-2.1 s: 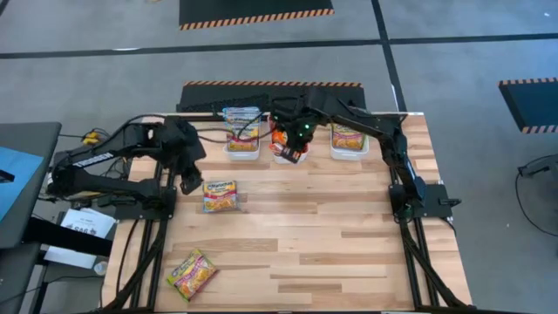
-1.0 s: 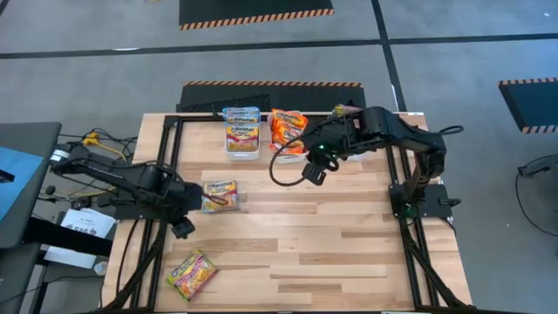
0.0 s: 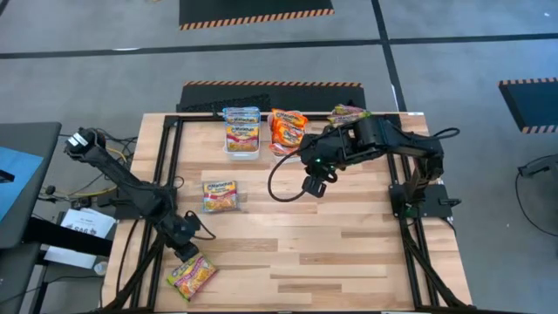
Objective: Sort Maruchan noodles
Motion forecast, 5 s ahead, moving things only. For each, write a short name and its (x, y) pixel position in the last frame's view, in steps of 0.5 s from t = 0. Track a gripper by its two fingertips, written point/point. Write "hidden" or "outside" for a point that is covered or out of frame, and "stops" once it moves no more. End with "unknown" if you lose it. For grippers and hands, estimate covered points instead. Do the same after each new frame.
green and pink noodle packet: (193, 277) (194, 283) (207, 299) (226, 281) (245, 263) (253, 250) (255, 242) stops
robot's left gripper: (183, 253)/(187, 258) (187, 265)/(192, 271) (199, 283)/(200, 285) (209, 283)/(209, 283) (235, 254)/(235, 254) (253, 234)/(253, 234) (250, 229)/(250, 229) stops
robot's right gripper: (307, 170)/(310, 162) (307, 170)/(310, 162) (307, 170)/(310, 162) (307, 170)/(310, 162) (307, 170)/(310, 162) (307, 175)/(310, 167) (306, 187)/(313, 174) (313, 204)/(322, 192) (304, 231)/(311, 221) (285, 239)/(289, 231) (269, 234)/(274, 224)

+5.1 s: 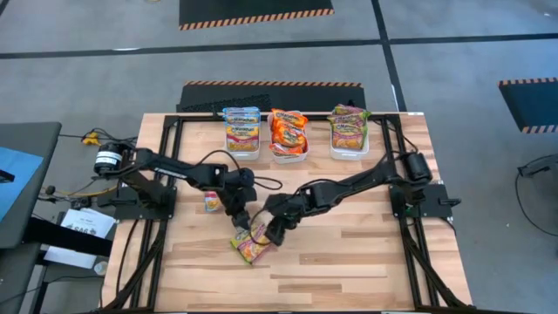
green and pink noodle packet: (253, 242) (252, 242) (256, 242) (259, 242) (264, 244) (262, 246) (265, 243) (284, 223) (316, 185) (346, 135) (352, 128)
robot's left gripper: (248, 226)/(249, 229) (226, 242)/(228, 246) (231, 244)/(232, 248) (236, 246)/(237, 249) (243, 243)/(245, 246) (244, 243)/(246, 245) (245, 240)/(247, 242) (250, 229)/(251, 232) (261, 202)/(262, 204) (271, 170)/(271, 172) (269, 147)/(270, 148)
robot's right gripper: (266, 235)/(272, 225) (266, 235)/(272, 226) (264, 233)/(270, 224) (267, 233)/(274, 225) (270, 234)/(279, 228) (268, 240)/(276, 236) (271, 238)/(272, 238) (292, 221)/(292, 221) (322, 185)/(323, 185) (351, 137)/(352, 137) (360, 126)/(360, 126)

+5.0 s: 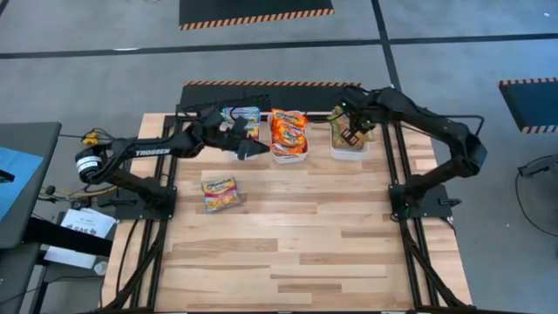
robot's left gripper: (269, 147)/(270, 148) (267, 140)/(268, 141) (267, 139)/(268, 140) (264, 135)/(264, 136) (264, 123)/(264, 125) (266, 116)/(266, 119) (247, 114)/(249, 116) (221, 160)/(224, 164) (213, 172)/(218, 176) (212, 179)/(217, 183) (212, 184)/(217, 188)
robot's right gripper: (360, 126)/(360, 126) (352, 131)/(353, 130) (354, 138)/(360, 132) (360, 142)/(366, 135) (354, 124)/(362, 118) stops

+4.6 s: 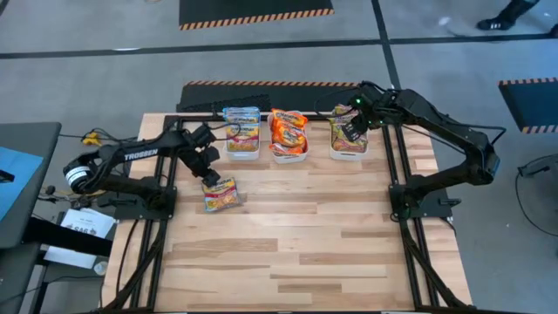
blue noodle packet: (221, 194) (222, 196) (228, 196) (237, 190) (245, 178) (247, 176) (247, 176) (247, 176) (252, 177) (257, 180) (257, 178)
robot's left gripper: (212, 179)/(217, 183) (212, 185)/(216, 189) (218, 188)/(218, 189) (232, 177)/(232, 177) (236, 159)/(236, 159) (235, 161)/(235, 161) (228, 170)/(233, 172) (227, 176)/(232, 177) (234, 177)/(239, 177) (245, 181)/(247, 182) (247, 180)/(247, 180)

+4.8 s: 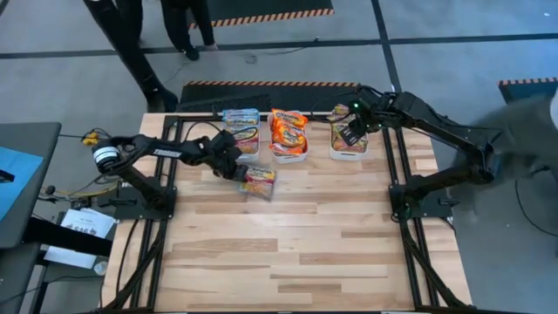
blue noodle packet: (259, 182) (253, 171) (247, 160) (242, 148) stops
robot's left gripper: (246, 183)/(246, 183) (248, 171)/(248, 171) (237, 142)/(237, 142) (232, 138)/(232, 138) (231, 135)/(231, 135) (230, 132)/(230, 132) (230, 114)/(230, 114) (228, 120)/(228, 120) (224, 131)/(224, 131) (217, 138)/(217, 138) (217, 137)/(217, 137)
robot's right gripper: (351, 129)/(359, 123) (351, 128)/(359, 123) (351, 127)/(358, 122) (350, 128)/(357, 123) (316, 128)/(321, 123) (295, 141)/(299, 136) (280, 133)/(285, 128) (258, 151)/(265, 152) (247, 165)/(256, 169) (248, 158)/(255, 165) (252, 150)/(258, 158)

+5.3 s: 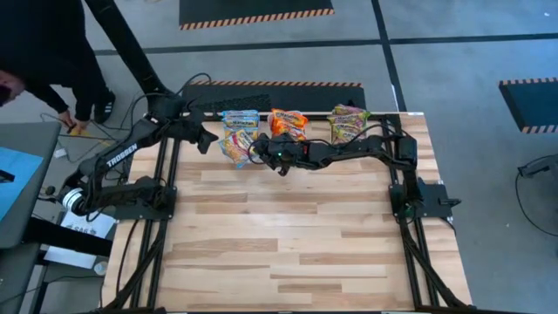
blue noodle packet: (240, 148) (237, 148) (235, 147) (235, 147) (235, 146) (236, 135) (236, 137) (236, 141) (236, 143) stops
robot's right gripper: (252, 149)/(259, 157) (246, 153)/(251, 161) (245, 147)/(250, 155) (248, 150)/(249, 151) (244, 148)/(244, 148) (241, 139)/(242, 139) (251, 127)/(251, 127) (247, 132)/(247, 131) (248, 138)/(248, 138) (248, 145)/(252, 142) (244, 143)/(250, 140)

